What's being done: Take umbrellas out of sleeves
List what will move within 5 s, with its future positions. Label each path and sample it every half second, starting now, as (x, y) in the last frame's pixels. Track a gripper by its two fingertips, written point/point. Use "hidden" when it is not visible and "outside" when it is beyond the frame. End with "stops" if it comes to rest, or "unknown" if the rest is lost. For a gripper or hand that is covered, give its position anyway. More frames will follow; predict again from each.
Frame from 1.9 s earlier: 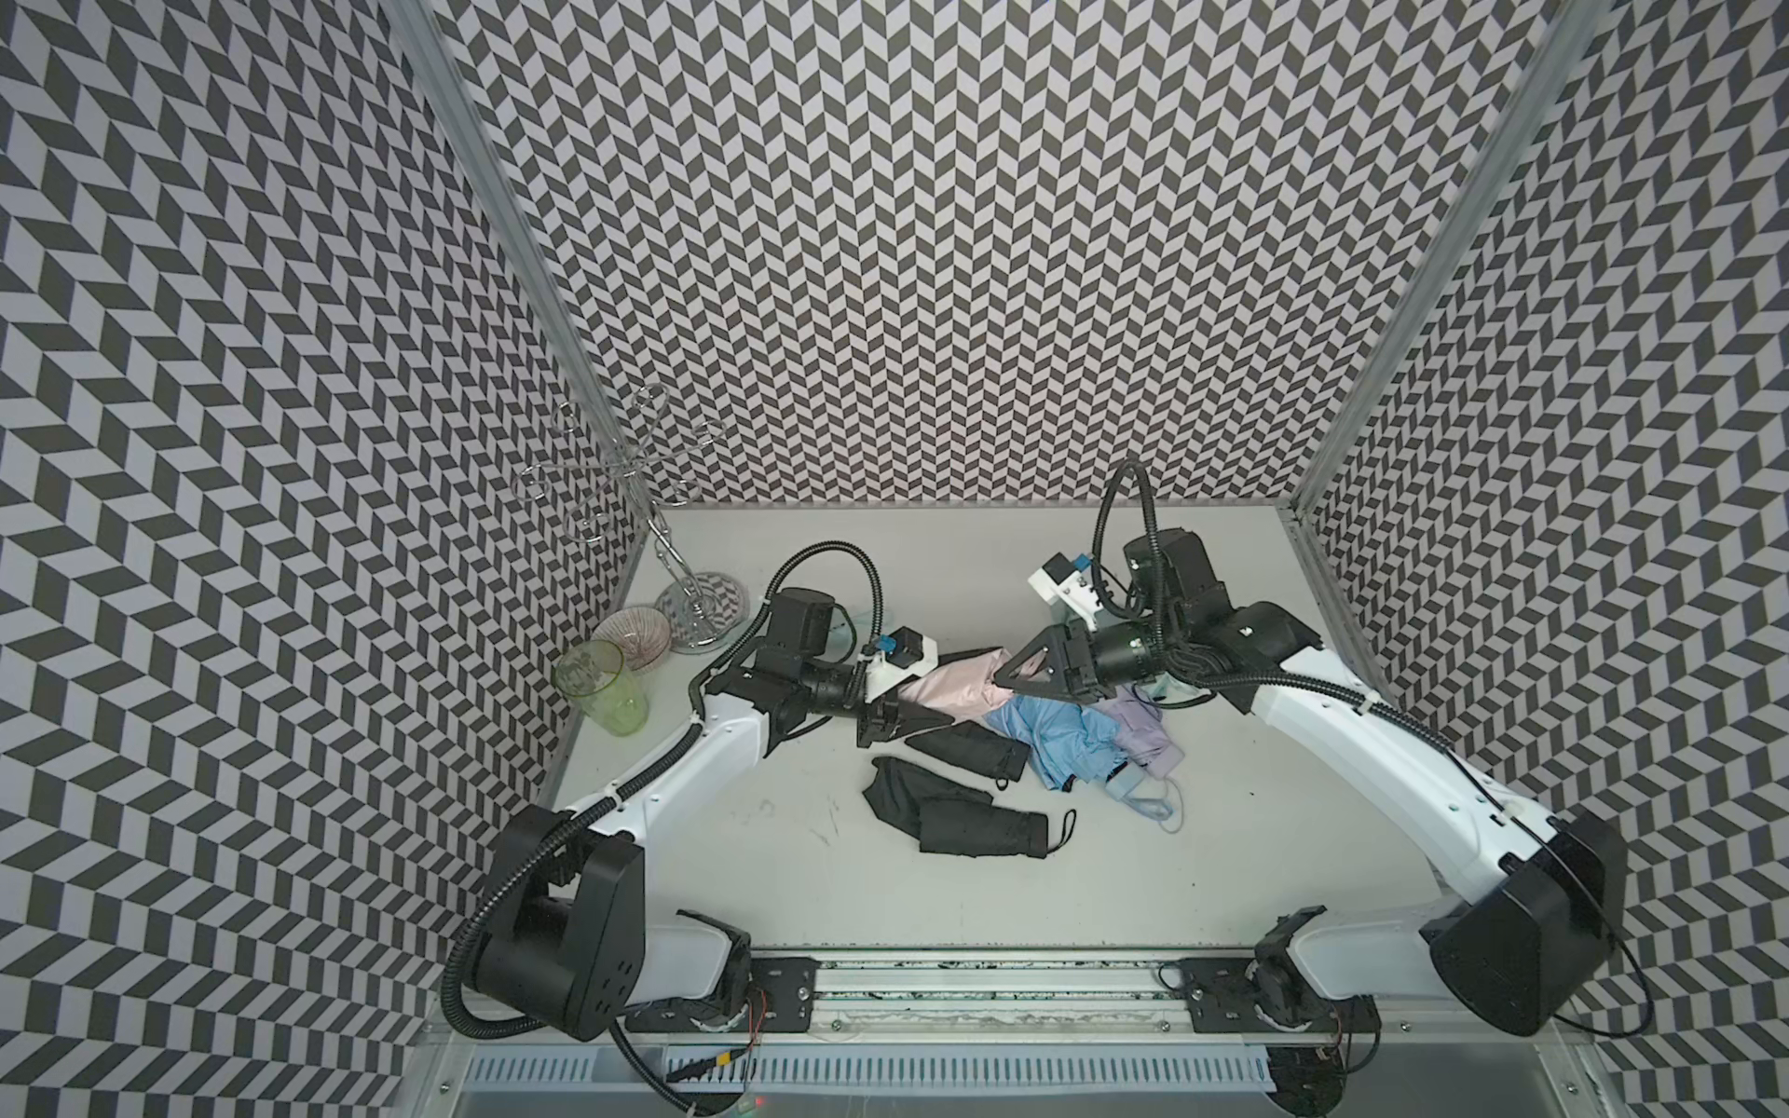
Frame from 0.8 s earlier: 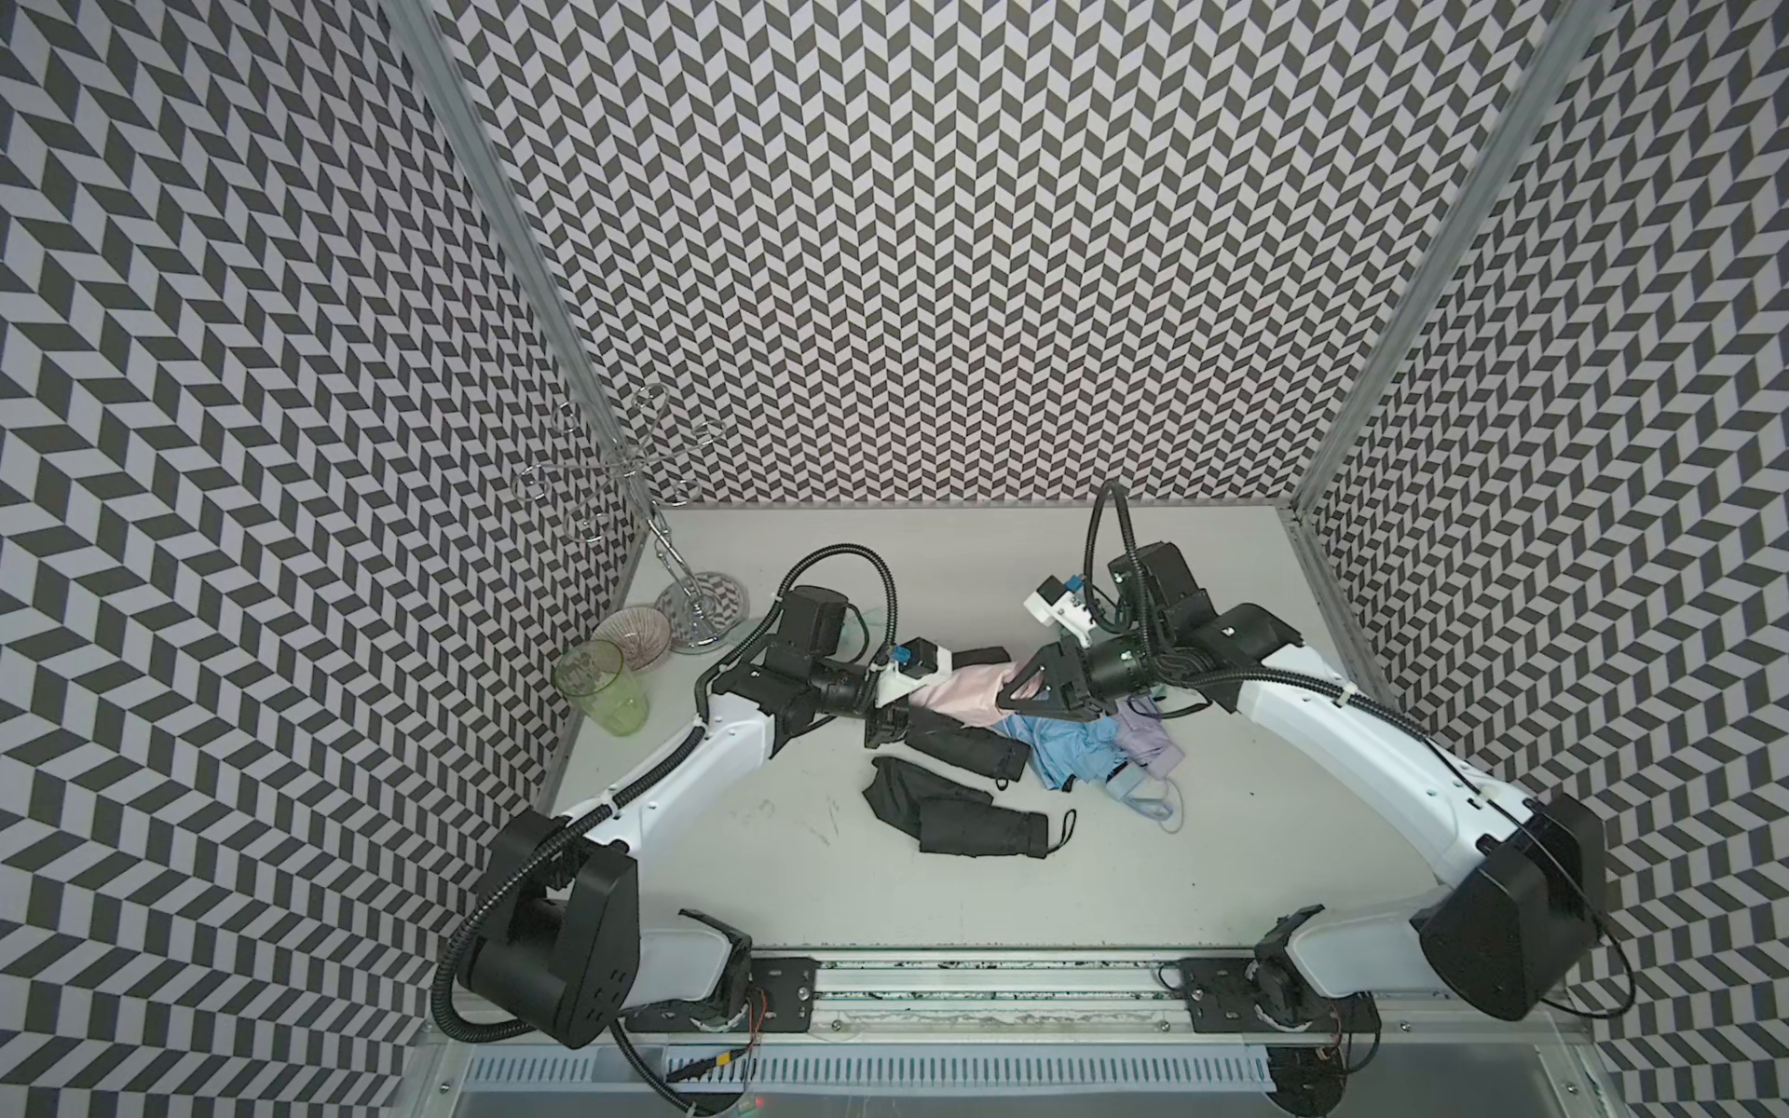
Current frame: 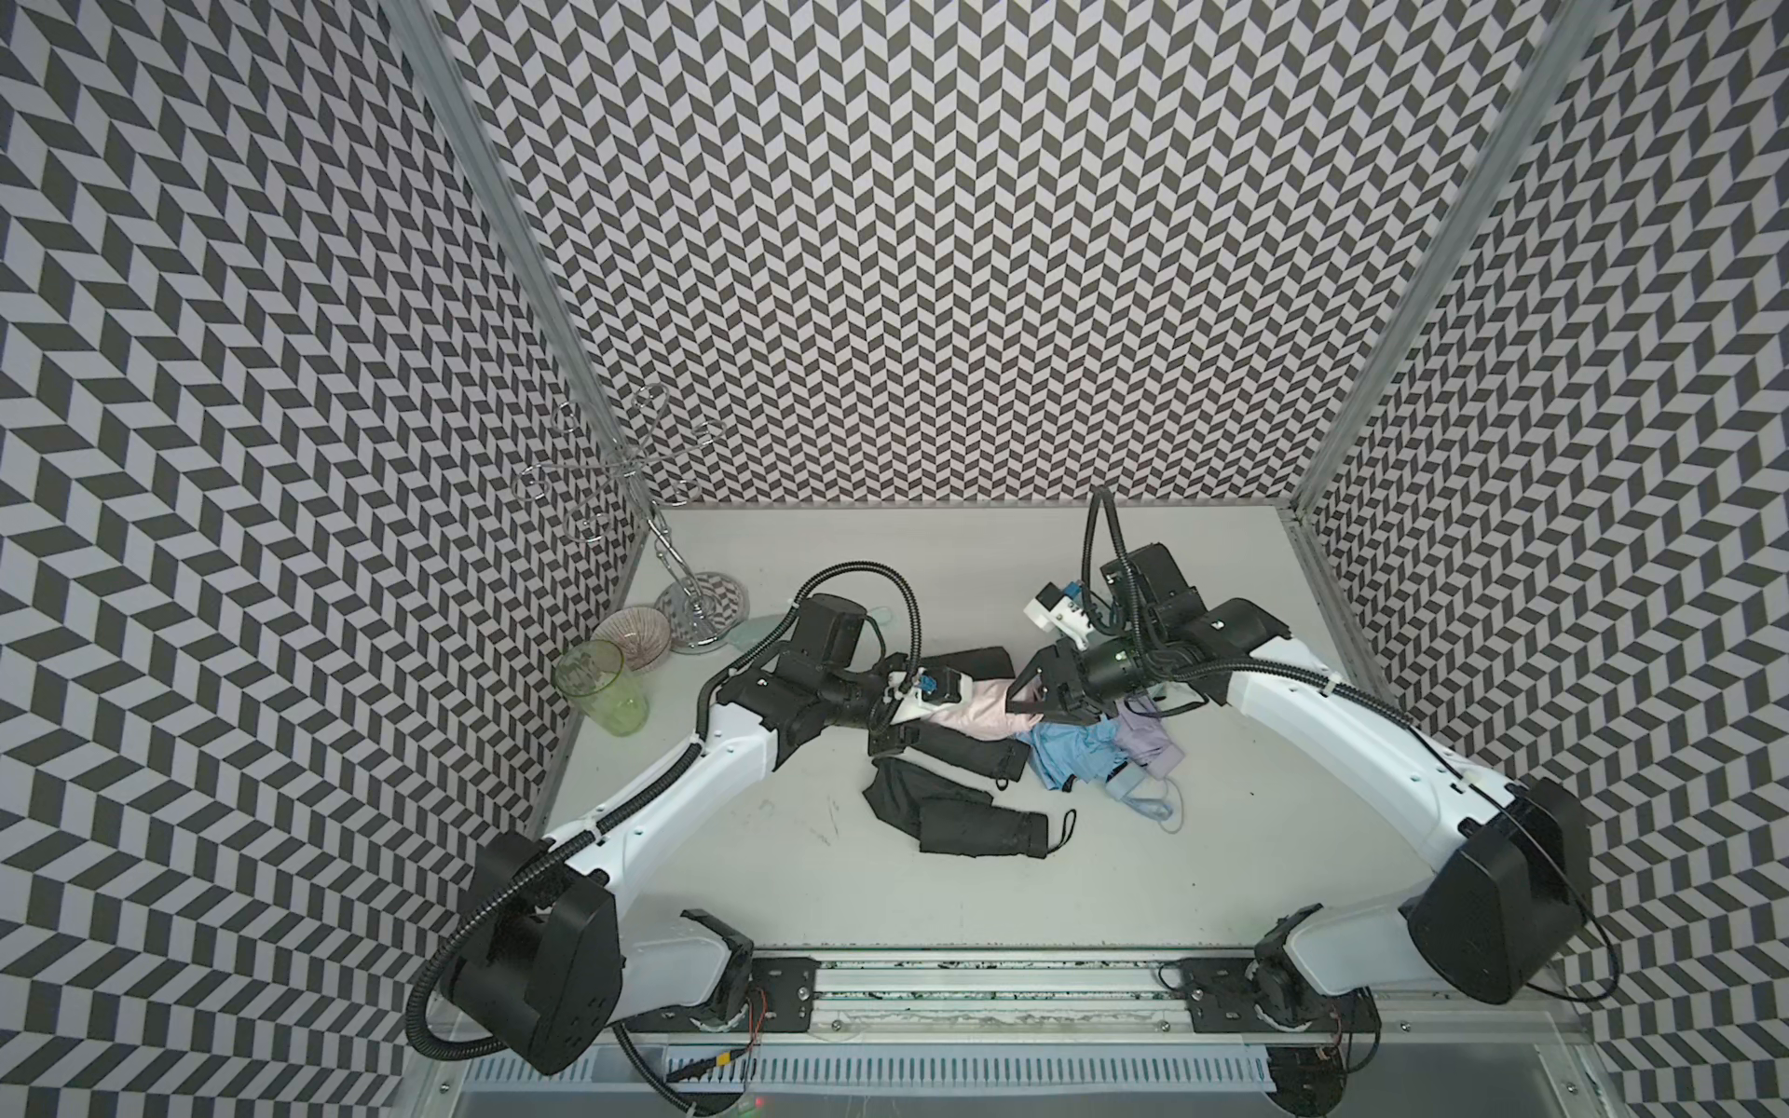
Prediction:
pink folded umbrella: (976, 710) (977, 705) (978, 700) (983, 690) (1005, 660) (1019, 629) (1016, 630) (1012, 632) (1018, 637) (1024, 642) (1057, 626)
pink umbrella sleeve: (967, 710) (967, 705) (967, 700) (972, 690) (996, 660) (1008, 629) (1000, 630) (992, 632) (968, 635) (943, 639) (913, 631)
robot's left gripper: (964, 700)/(964, 732) (973, 704)/(973, 737) (962, 691)/(966, 722) (961, 686)/(966, 717) (937, 597)/(975, 640) (935, 633)/(960, 622) (953, 632)/(963, 628) (954, 635)/(955, 635) (942, 637)/(942, 636) (892, 635)/(892, 635) (857, 629)/(858, 628)
robot's right gripper: (1000, 703)/(1017, 712) (994, 688)/(1009, 696) (992, 692)/(1007, 700) (993, 690)/(1002, 696) (1041, 656)/(1048, 664) (1053, 629)/(1057, 635) (1042, 633)/(1046, 638) (1043, 632)/(1048, 640) (1040, 637)/(1044, 643) (1041, 639)/(1045, 645) (1088, 625)/(1094, 632)

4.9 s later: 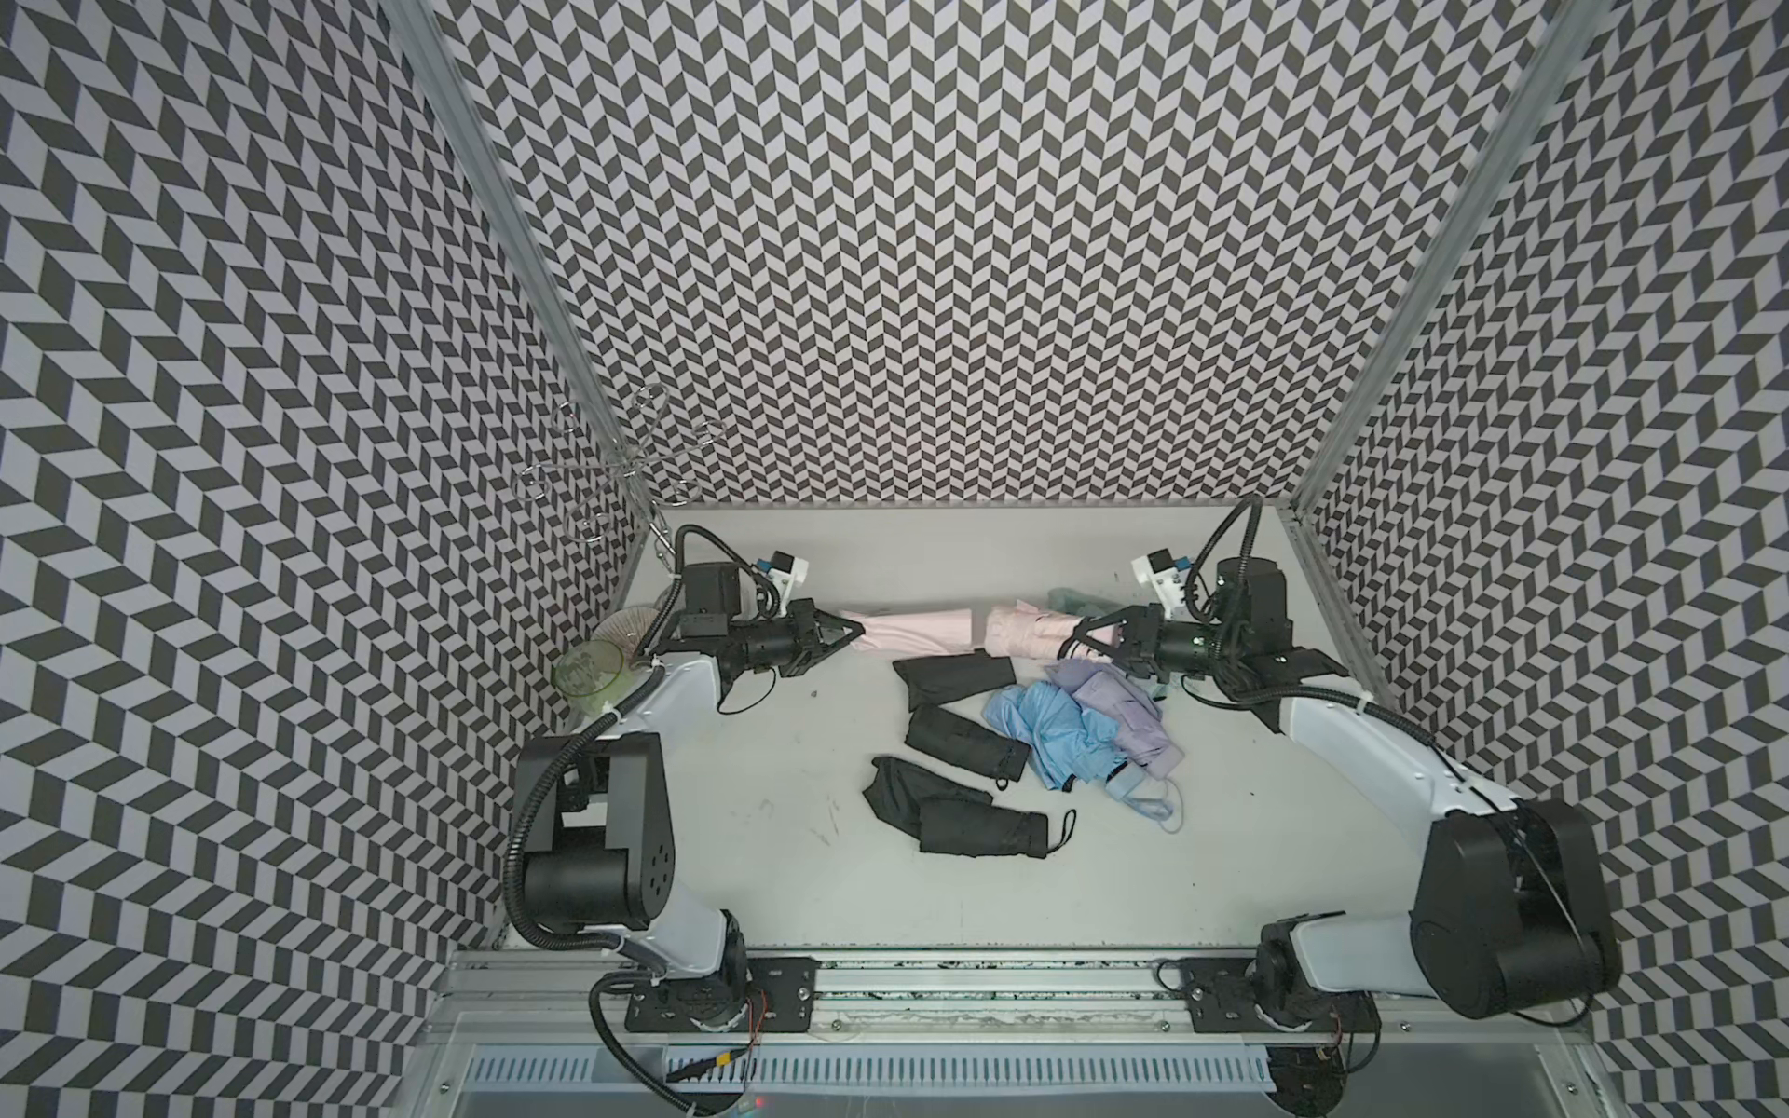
pink folded umbrella: (1051, 637) (1089, 561) (1073, 549) (1068, 563) (1050, 575) (1020, 583) (992, 591) (987, 607) (981, 623) stops
pink umbrella sleeve: (911, 632) (925, 625) (965, 607) (976, 617) (976, 616) (971, 623) stops
robot's left gripper: (861, 630)/(862, 629) (887, 616)/(888, 615) (928, 599)/(929, 598) (936, 607)/(937, 607) (920, 620)/(947, 595) (890, 599)/(931, 581) (816, 563)/(867, 547) (808, 614)/(861, 597) (802, 624)/(856, 608) (792, 622)/(852, 613) (814, 611)/(870, 633)
robot's right gripper: (1076, 631)/(1081, 639) (1116, 565)/(1120, 571) (1106, 555)/(1106, 561) (1099, 568)/(1100, 574) (1094, 576)/(1096, 584) (1081, 566)/(1083, 574) (1014, 585)/(1018, 594) (999, 612)/(1005, 621) (999, 616)/(1010, 632) (1003, 593)/(1033, 614) (1018, 537)/(1052, 549)

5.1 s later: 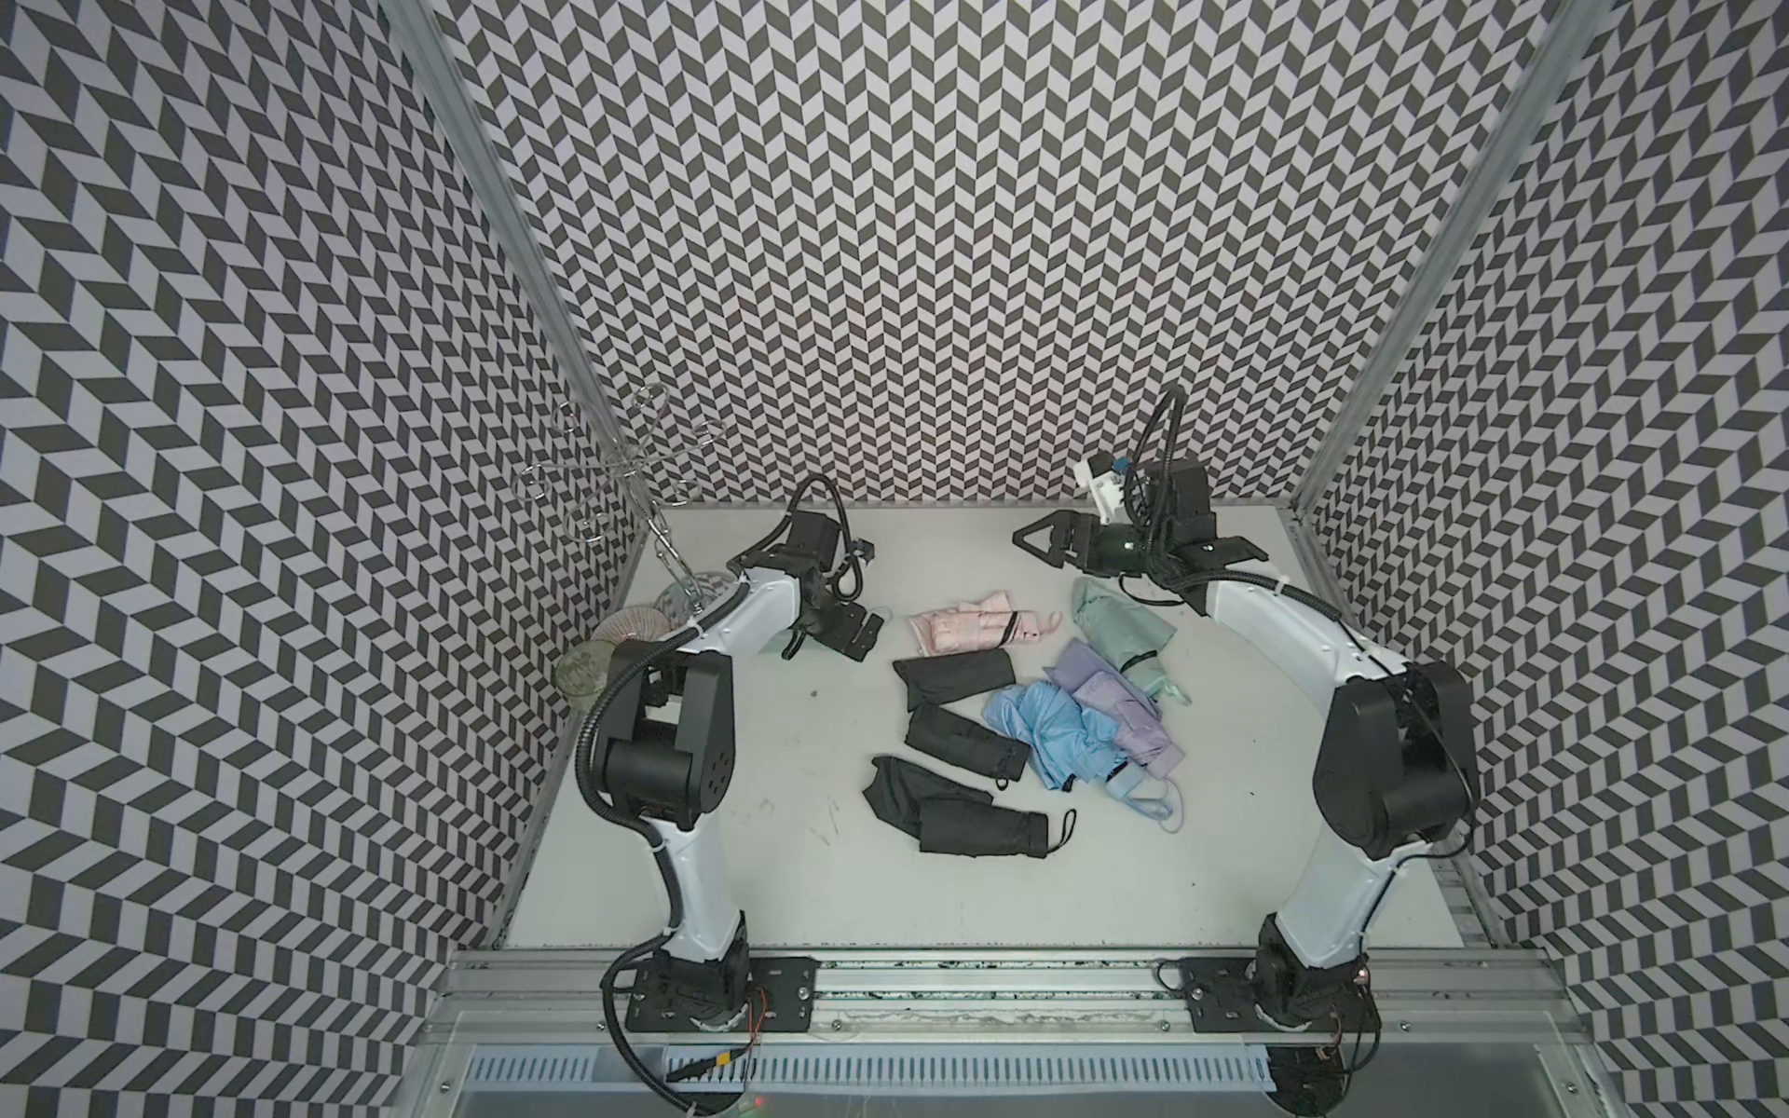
mint folded umbrella: (797, 629) (797, 629) (797, 623) (817, 621) (858, 595) (903, 584) (976, 632) (978, 632) (978, 632) (995, 603) (1015, 568)
mint umbrella sleeve: (788, 629) (788, 629) (788, 629) (808, 629) (850, 604) (897, 595) (970, 643) (973, 640) (973, 640) (988, 611) (1007, 574)
robot's left gripper: (815, 617)/(869, 643) (791, 591)/(838, 626) (789, 611)/(829, 640) (813, 619)/(829, 629) (870, 585)/(883, 590) (925, 573)/(930, 572) (1008, 621)/(1008, 620) (1016, 623)/(1016, 621) (1017, 625)/(1017, 623) (1004, 616)/(1008, 607) (934, 594)/(939, 567)
robot's right gripper: (1013, 538)/(1046, 548) (967, 635)/(999, 640) (967, 633)/(1000, 638) (969, 634)/(1003, 639) (995, 603)/(1028, 609) (1024, 570)/(1055, 572) (1019, 582)/(1042, 580) (1011, 595)/(1020, 596) (1008, 595)/(1009, 596) (1011, 588)/(1012, 592) (1063, 534)/(1063, 542)

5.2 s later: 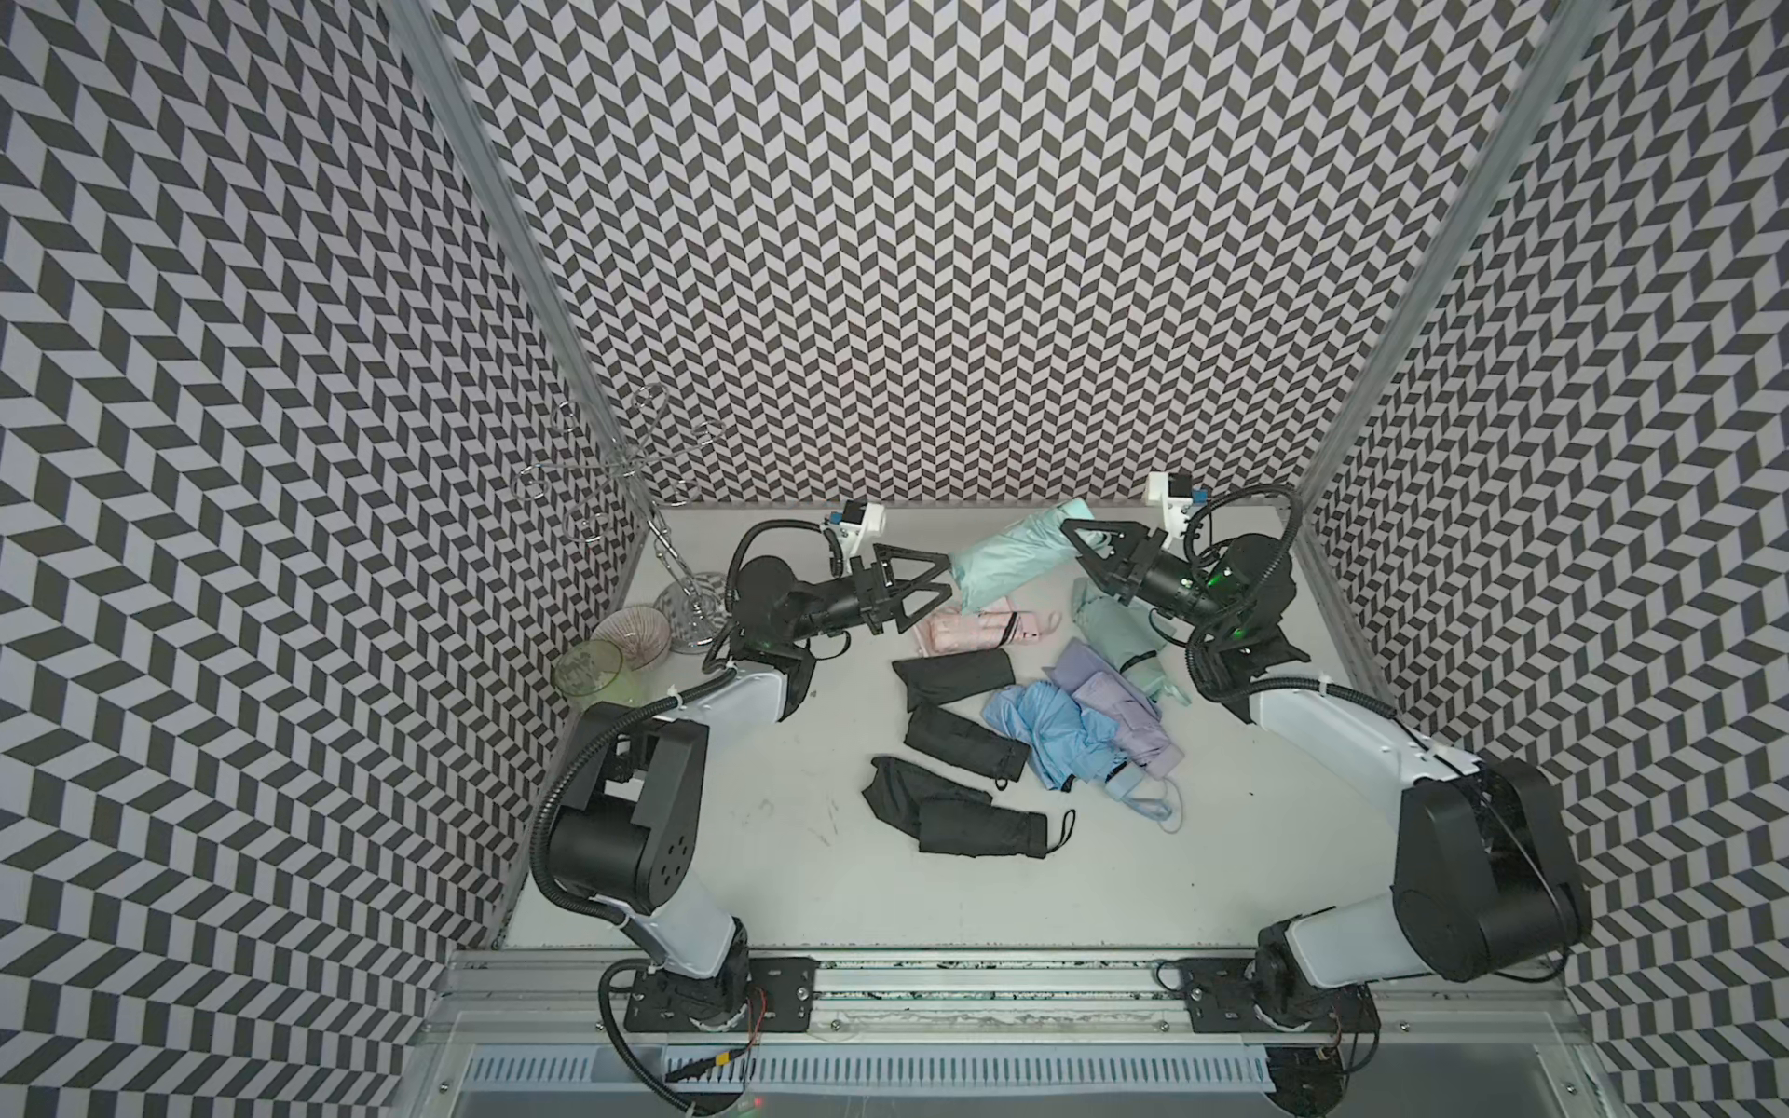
mint folded umbrella: (1023, 553) (1001, 559) (996, 570) (1005, 602) (1017, 618) stops
mint umbrella sleeve: (1015, 559) (992, 565) (988, 573) (997, 604) (1009, 621) stops
robot's left gripper: (951, 588)/(948, 562) (971, 572)/(960, 556) (968, 577)/(964, 570) (972, 613)/(970, 605) (977, 623)/(975, 616) stops
robot's right gripper: (1063, 524)/(1062, 532) (1040, 525)/(1039, 534) (1035, 527)/(1035, 541) (1141, 527)/(1159, 543) (1099, 611)/(1106, 618) (1088, 614)/(1092, 618) (1086, 621)/(1090, 625) (1081, 626)/(1084, 629) stops

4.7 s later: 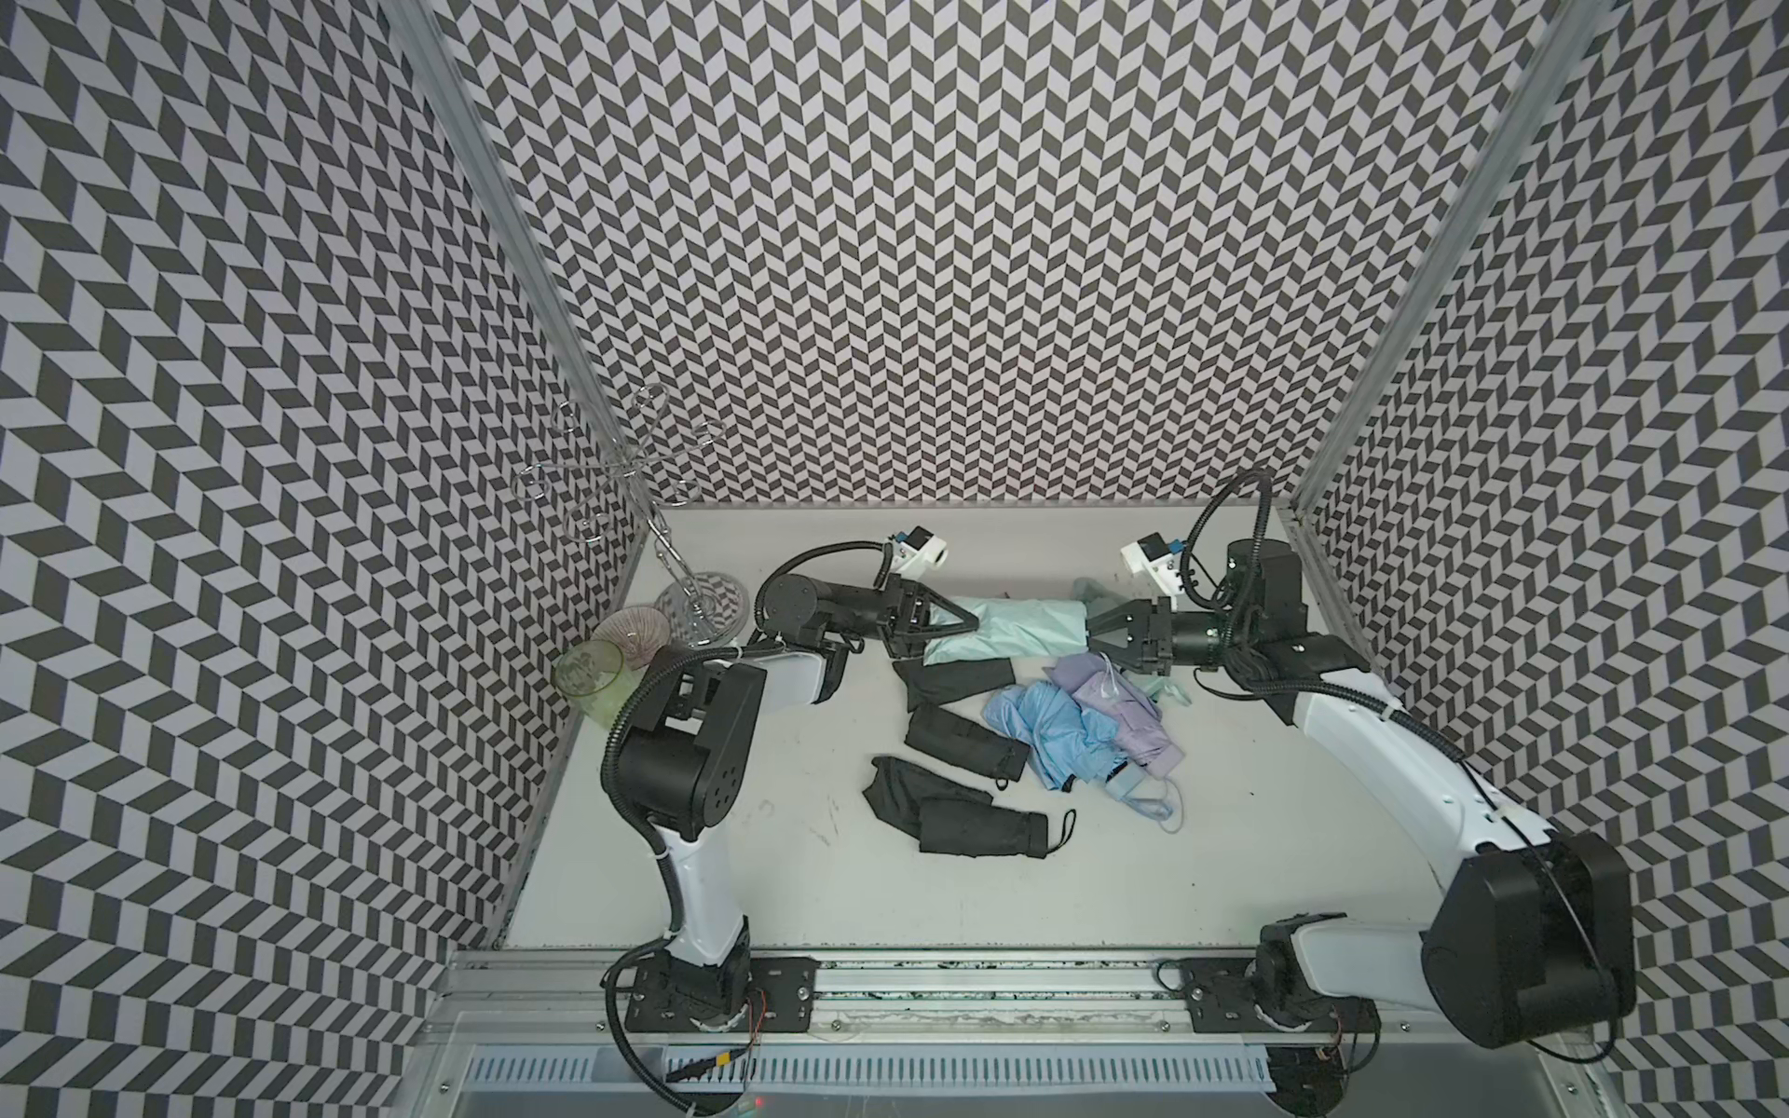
mint folded umbrella: (1020, 629) (1015, 629) (1026, 623) (1036, 615) (1043, 599) (1043, 574) (1040, 565) (1034, 569) (1026, 573) (1020, 576) (998, 553)
mint umbrella sleeve: (1006, 629) (995, 629) (981, 629) (953, 617) (931, 594) (919, 556) (914, 539) (919, 576) stops
robot's left gripper: (979, 633)/(978, 624) (965, 634)/(963, 620) (937, 617)/(936, 610) (936, 609)/(936, 608) (878, 588)/(878, 587) (856, 567)/(855, 567) (880, 524)/(880, 524) (881, 572)/(881, 571) (866, 582)/(878, 549) (842, 579)/(870, 549) (859, 556)/(903, 541)
robot's right gripper: (1070, 634)/(1073, 640) (1078, 627)/(1079, 634) (1085, 620)/(1087, 627) (1089, 615)/(1091, 622) (1108, 595)/(1111, 602) (1120, 537)/(1122, 543) (1098, 536)/(1098, 544) (1087, 541)/(1088, 548) (1080, 541)/(1082, 549) (1075, 545)/(1077, 552) (1045, 515)/(1046, 523)

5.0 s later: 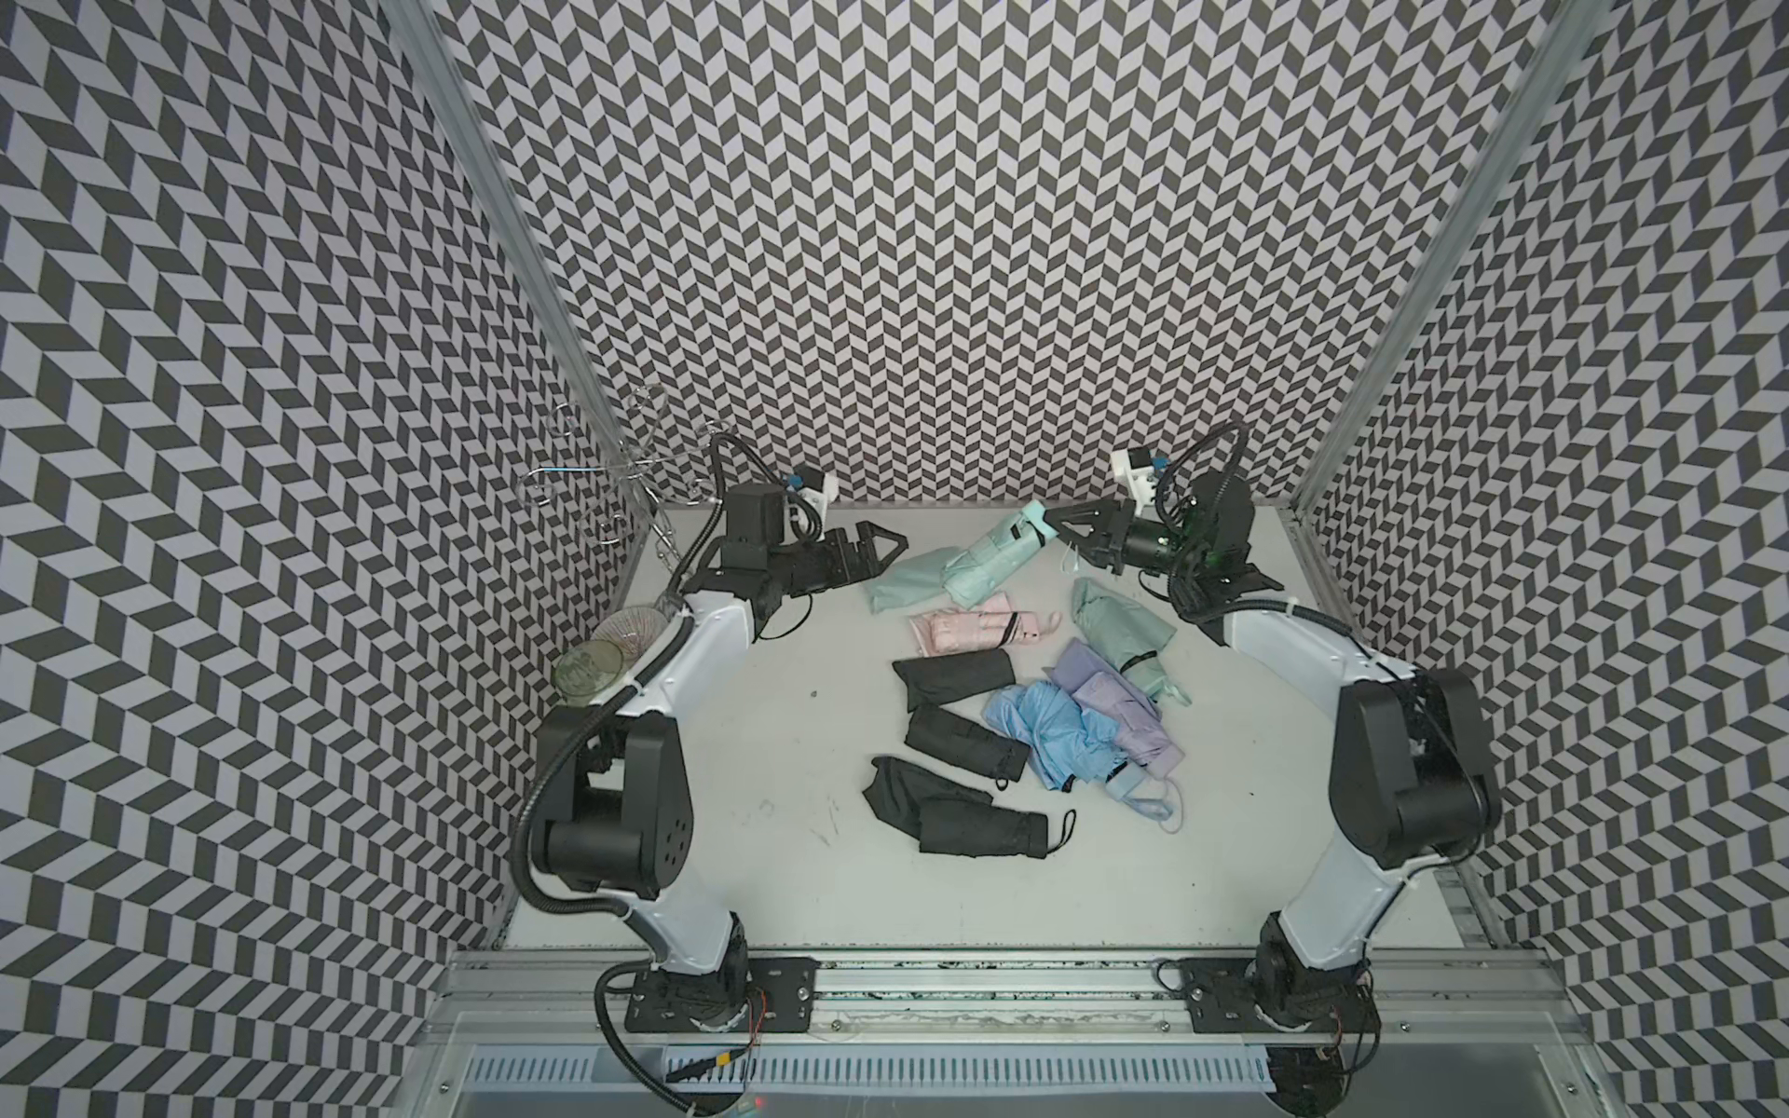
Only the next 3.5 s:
mint folded umbrella: (998, 553) (965, 564) (932, 574) stops
robot's left gripper: (859, 556)/(903, 541) (827, 580)/(879, 573) (804, 604)/(863, 594) (786, 611)/(848, 599) (779, 610)/(843, 600) (709, 640)/(776, 624) (720, 643)/(787, 639) (728, 643)/(796, 644)
robot's right gripper: (1045, 515)/(1046, 523) (980, 524)/(983, 532) (963, 539)/(966, 547) (966, 523)/(992, 546) (1066, 502)/(1115, 505) (1139, 615)/(1197, 615) (1149, 647)/(1210, 637) (1159, 646)/(1225, 637)

